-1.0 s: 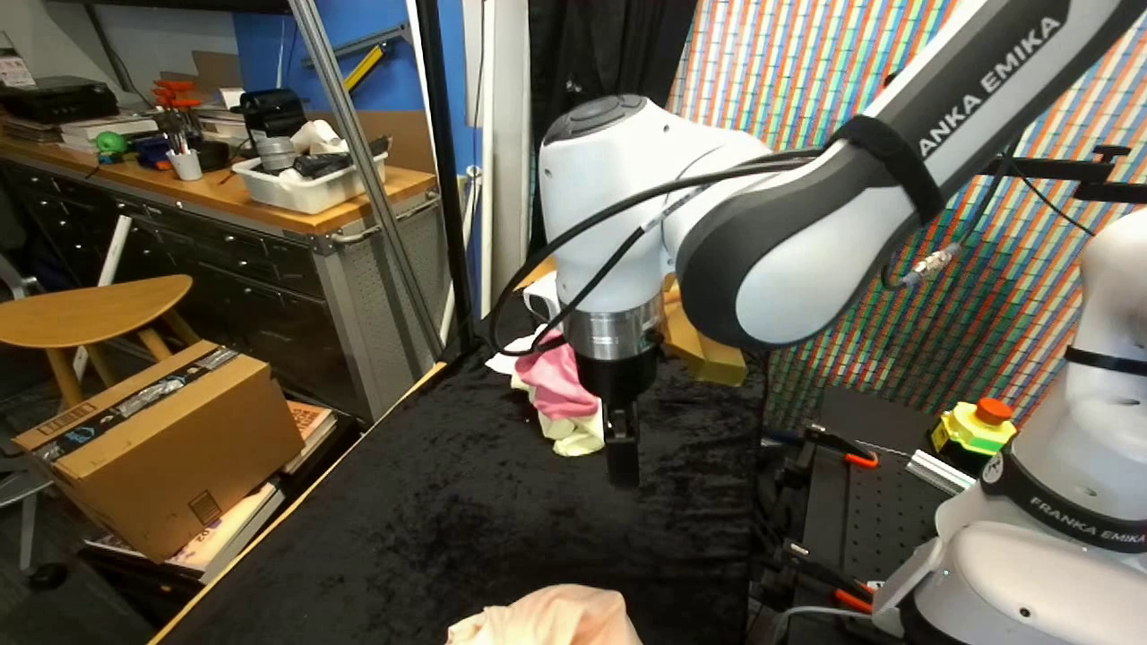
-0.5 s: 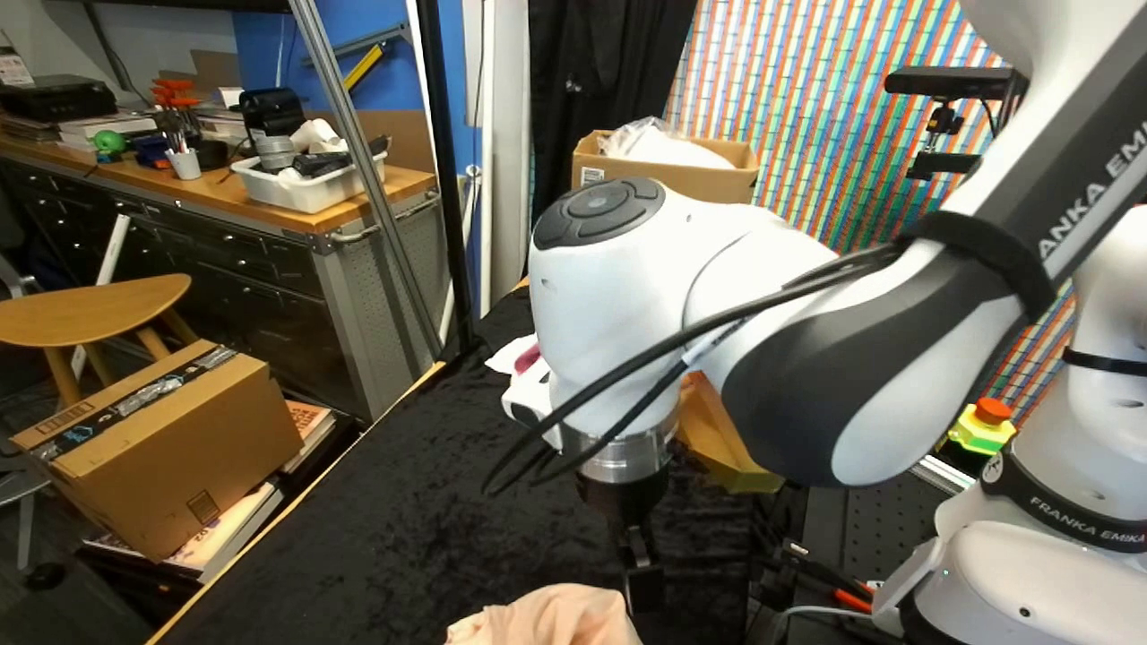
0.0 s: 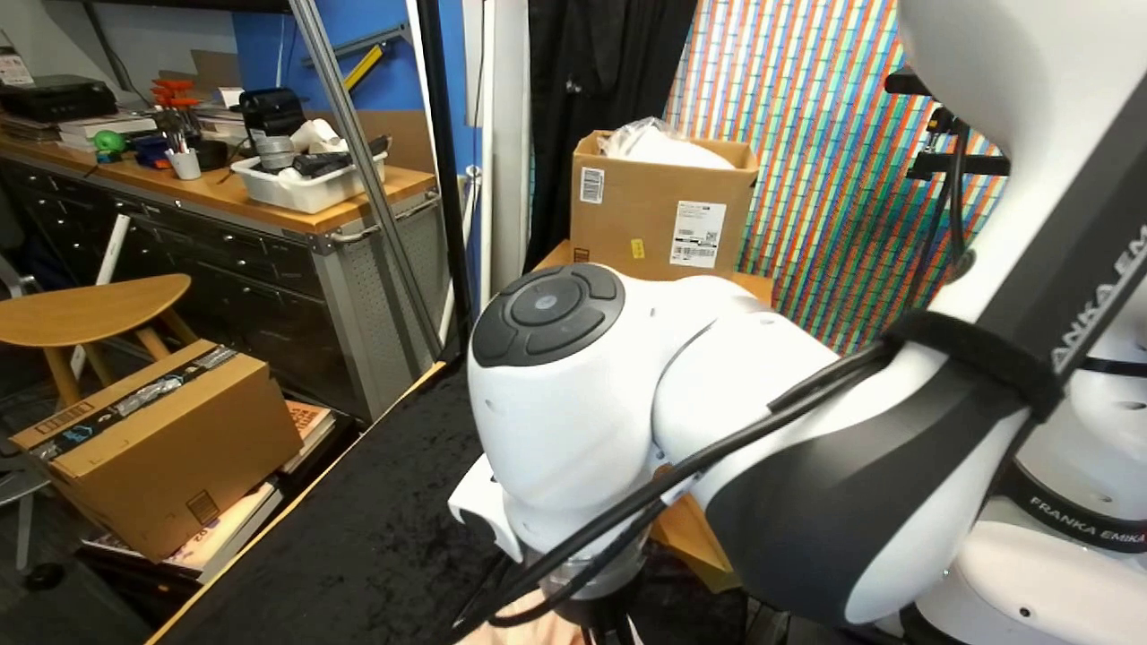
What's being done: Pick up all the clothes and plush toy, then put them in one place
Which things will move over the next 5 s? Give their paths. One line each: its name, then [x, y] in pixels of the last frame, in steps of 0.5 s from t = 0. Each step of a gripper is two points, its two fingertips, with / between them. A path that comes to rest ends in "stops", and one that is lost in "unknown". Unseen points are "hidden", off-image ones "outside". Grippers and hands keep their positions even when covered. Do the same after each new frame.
peach cloth: [548, 624] [548, 624] [548, 624] [548, 624] [548, 624] hidden hidden hidden [539, 573] [531, 490] [544, 349]
gripper: [584, 588]/outside [538, 620]/outside [517, 634]/outside [511, 643]/outside outside outside outside outside [522, 523]/[523, 533] [529, 347]/[528, 354] [553, 222]/[550, 226]

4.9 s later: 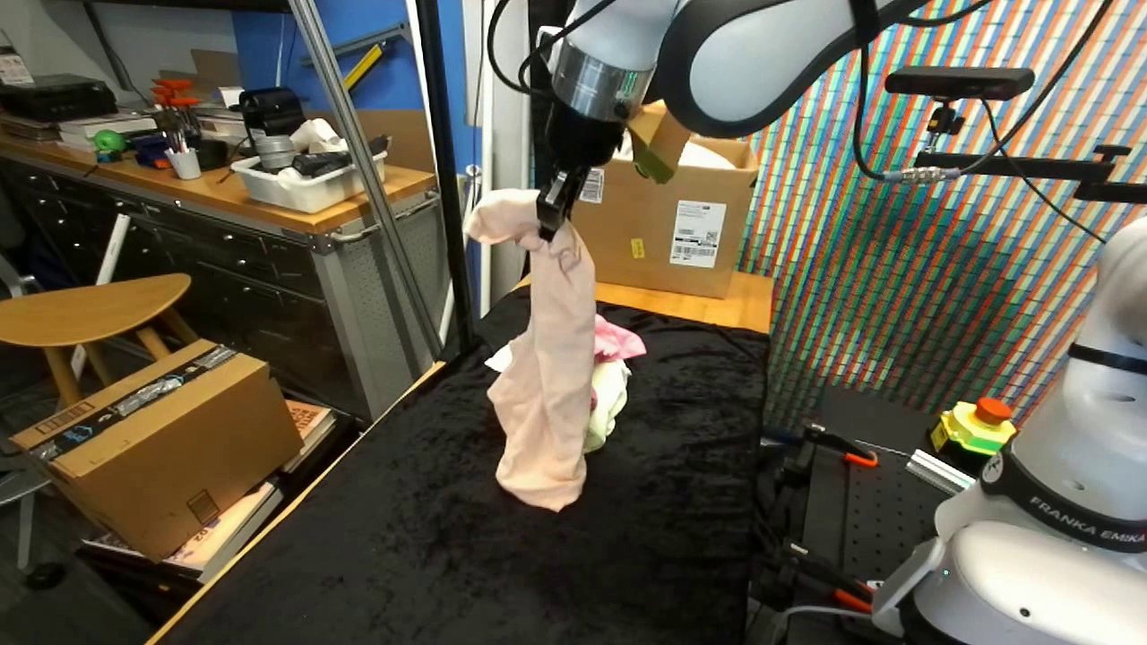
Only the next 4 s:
peach cloth: [543, 351] [551, 335] [554, 357] [552, 379] stops
gripper: [550, 231]/[547, 236] [569, 189]/[564, 193] [581, 246]/[577, 250] [581, 305]/[577, 309] [582, 301]/[565, 320] [595, 284]/[567, 318] [649, 278]/[631, 315] [722, 261]/[716, 300] [755, 248]/[756, 285]

